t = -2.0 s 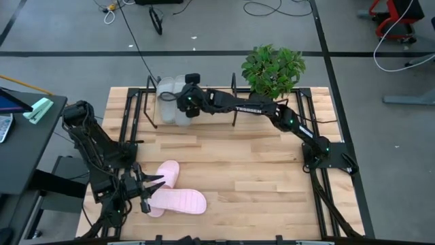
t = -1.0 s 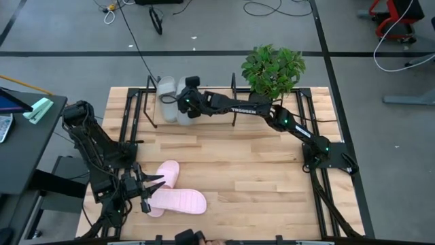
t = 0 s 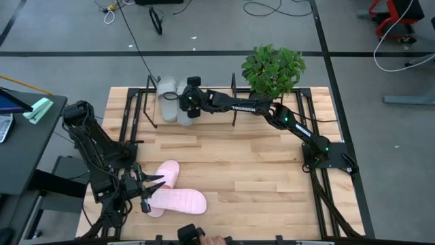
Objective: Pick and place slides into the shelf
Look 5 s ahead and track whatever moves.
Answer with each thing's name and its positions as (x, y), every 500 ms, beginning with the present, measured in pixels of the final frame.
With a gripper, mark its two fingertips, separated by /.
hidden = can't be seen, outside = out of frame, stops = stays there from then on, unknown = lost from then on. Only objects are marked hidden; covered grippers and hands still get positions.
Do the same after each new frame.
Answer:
robot's left gripper: (164, 177)/(165, 182) (164, 177)/(165, 182) (164, 178)/(166, 183) (164, 178)/(166, 183) (164, 178)/(166, 183) (164, 178)/(166, 183) (165, 178)/(166, 184) (165, 178)/(166, 183) (169, 188)/(169, 193) (171, 205)/(171, 206) (166, 202)/(166, 203)
robot's right gripper: (186, 93)/(186, 93) (186, 93)/(186, 93) (188, 90)/(188, 90) (186, 92)/(186, 91) (184, 96)/(185, 92) (184, 95)/(184, 90) (195, 111)/(195, 107) (221, 149)/(221, 145) (225, 187)/(226, 182) (228, 203)/(231, 199) (223, 208)/(223, 203)

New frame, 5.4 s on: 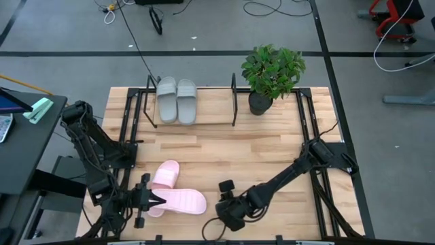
pink slide: (163, 189) (163, 189) (163, 189) (163, 189) (163, 189) (163, 189) (163, 189) (163, 189) (163, 187) (162, 185) (165, 171)
robot's left gripper: (166, 201)/(166, 202) (167, 196)/(167, 196) (167, 196)/(167, 197) (166, 202)/(166, 203) (165, 205)/(165, 206) (164, 206)/(164, 207) (162, 209)/(162, 210) stops
robot's right gripper: (222, 210)/(220, 202) (218, 212)/(214, 203) (206, 197)/(204, 187) (188, 177)/(190, 169) (183, 168)/(187, 162) (177, 167)/(181, 162) (166, 175)/(169, 169) (168, 178)/(170, 173) (169, 180)/(171, 175) (171, 177)/(171, 176) (172, 158)/(172, 157)

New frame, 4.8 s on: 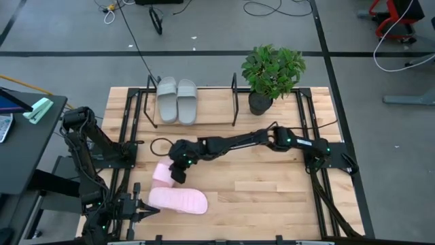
pink slide: (162, 183) (175, 145) (186, 136) (186, 138) (188, 139) (190, 140) (194, 136) (203, 141) (223, 157) (234, 161) (227, 146)
robot's left gripper: (160, 211)/(160, 212) (160, 211)/(160, 212) (159, 197)/(159, 198) (175, 180)/(175, 181) (180, 172)/(180, 172) (180, 171)/(180, 172) (182, 184)/(182, 184) (209, 199)/(209, 200) (213, 178)/(212, 179) (205, 165)/(201, 170) (208, 162)/(205, 170)
robot's right gripper: (169, 168)/(169, 168) (177, 145)/(177, 144) (189, 144)/(189, 144) (187, 150)/(188, 150) (190, 152)/(190, 152) (193, 153)/(194, 153) (198, 148)/(198, 148) (211, 154)/(211, 154) (235, 172)/(235, 171) (242, 178)/(242, 178) (232, 163)/(232, 163)

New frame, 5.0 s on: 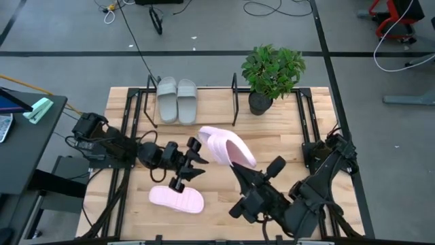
pink slide: (227, 146) (222, 139) (217, 133) (218, 138) (216, 138) (212, 118) (225, 126) (205, 118) (207, 120) (210, 119) (213, 118)
robot's left gripper: (208, 162)/(205, 170) (212, 151)/(208, 158) (213, 133)/(206, 146) (211, 131)/(206, 140) (202, 126)/(200, 131) (195, 118)/(194, 122) (210, 117)/(210, 121) (194, 109)/(195, 112) (201, 112)/(202, 114) (205, 100)/(206, 102) (207, 101)/(207, 102)
robot's right gripper: (232, 163)/(232, 163) (229, 154)/(229, 154) (226, 148)/(226, 148) (229, 157)/(229, 157) (232, 161)/(232, 160) (230, 183)/(235, 173) (261, 210)/(272, 191) (254, 213)/(259, 195) (250, 201)/(254, 189) (248, 194)/(252, 184) (236, 176)/(239, 169)

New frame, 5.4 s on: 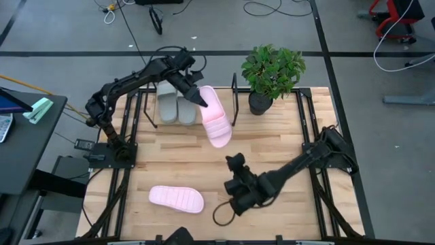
pink slide: (215, 116) (215, 119) (215, 121) (215, 121) (214, 119) (214, 115) (216, 110) (217, 110) (220, 111) stops
robot's left gripper: (207, 106)/(207, 107) (208, 111)/(208, 112) (209, 115)/(209, 116) (207, 92)/(206, 94) (204, 67)/(202, 71) (187, 80)/(183, 87) (173, 83)/(170, 90) stops
robot's right gripper: (228, 161)/(226, 156) (226, 151)/(223, 146) (221, 146)/(220, 144) (222, 146)/(221, 145) (219, 138)/(219, 137) (215, 132)/(215, 130) (216, 123)/(216, 121) (218, 119)/(218, 118) (220, 122)/(220, 120) (222, 124)/(221, 123) (223, 126)/(223, 125)

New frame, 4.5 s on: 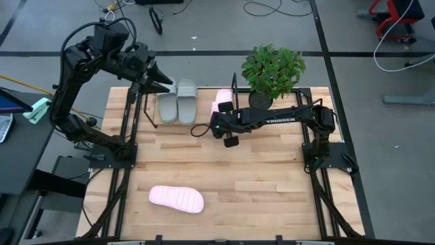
robot's left gripper: (173, 84)/(170, 91) (173, 84)/(170, 91) (173, 84)/(170, 91) (172, 84)/(170, 91) (172, 84)/(170, 91) (172, 85)/(170, 91) (171, 90)/(169, 97) (178, 114)/(177, 120) (178, 161)/(177, 168) (181, 196)/(179, 203) (178, 197)/(178, 202)
robot's right gripper: (222, 124)/(221, 123) (223, 126)/(223, 125) (223, 128)/(223, 126) (224, 130)/(224, 127) (224, 133)/(224, 125) (224, 133)/(224, 126) (225, 172)/(224, 168) (228, 200)/(225, 195) (225, 209)/(224, 204) (223, 218)/(220, 214) (215, 210)/(210, 207)

